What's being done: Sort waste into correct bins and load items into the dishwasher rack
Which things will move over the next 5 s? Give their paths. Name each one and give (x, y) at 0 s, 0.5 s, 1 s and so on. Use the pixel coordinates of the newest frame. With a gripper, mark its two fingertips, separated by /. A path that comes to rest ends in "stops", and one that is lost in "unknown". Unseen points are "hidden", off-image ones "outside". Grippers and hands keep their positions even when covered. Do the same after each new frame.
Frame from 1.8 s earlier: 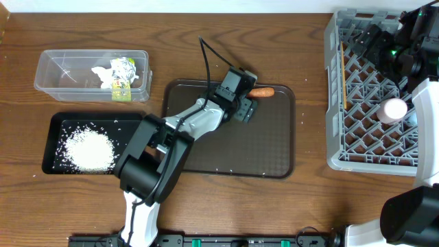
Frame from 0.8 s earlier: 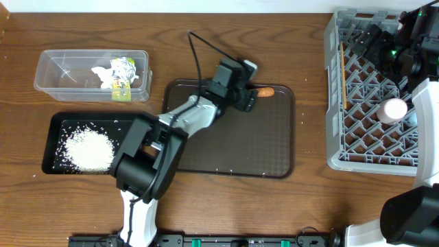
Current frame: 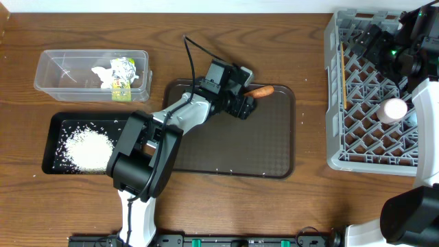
orange carrot: (252, 95) (259, 108) (264, 117) (266, 121) (266, 122) (267, 123) (241, 111) (179, 81) (112, 80) (71, 119) (78, 134)
robot's left gripper: (238, 97)/(256, 107) (244, 109)/(258, 118) (250, 105)/(265, 120) (255, 110)/(266, 129) (258, 115)/(267, 129) (262, 122)/(266, 127) (262, 120)/(265, 124) (211, 76)/(217, 77) (107, 86)/(112, 83) (77, 132)/(78, 126) (85, 140)/(85, 134)

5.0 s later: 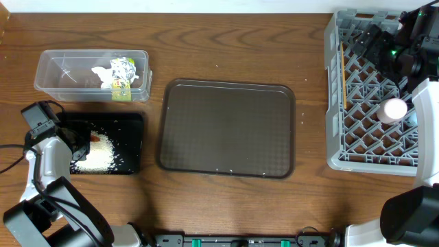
orange carrot: (78, 134) (75, 137) (71, 141) (82, 143) stops
robot's left gripper: (85, 140)/(85, 134) (82, 143)/(82, 137) (78, 149)/(79, 141) (79, 149)/(80, 139) (89, 131)/(95, 101) (107, 148)/(123, 123) (113, 157)/(130, 132) (114, 162)/(132, 136) (150, 119)/(183, 121) (139, 128)/(173, 131) (133, 133)/(168, 136)

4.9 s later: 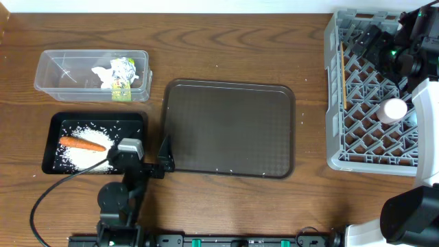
robot's left gripper: (133, 132)/(168, 135) (131, 138)/(166, 140) (124, 141)/(159, 140) stops
robot's right gripper: (352, 39)/(379, 59) (352, 39)/(379, 60) (352, 39)/(379, 60) (352, 39)/(379, 60) (352, 39)/(379, 60) (352, 39)/(379, 60) (353, 39)/(380, 59) (364, 43)/(395, 64) (375, 61)/(411, 80) (348, 113)/(383, 119) (337, 130)/(372, 135)

